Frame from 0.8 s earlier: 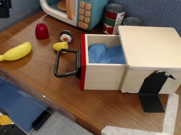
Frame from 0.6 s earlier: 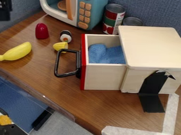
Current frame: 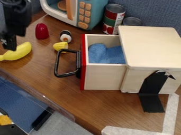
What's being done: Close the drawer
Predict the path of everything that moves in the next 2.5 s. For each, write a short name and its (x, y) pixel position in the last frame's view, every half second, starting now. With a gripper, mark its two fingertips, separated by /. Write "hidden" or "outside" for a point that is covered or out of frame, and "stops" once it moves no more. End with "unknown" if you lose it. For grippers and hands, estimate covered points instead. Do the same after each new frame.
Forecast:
wooden drawer with red front: (104, 61) (104, 61) (104, 61) (106, 62) (127, 62) (140, 63)
black robot gripper: (10, 50)/(12, 48) (24, 66)/(26, 63) (37, 71)/(39, 68) (49, 78)/(50, 74) (70, 84)/(72, 81) (86, 84)/(88, 81)

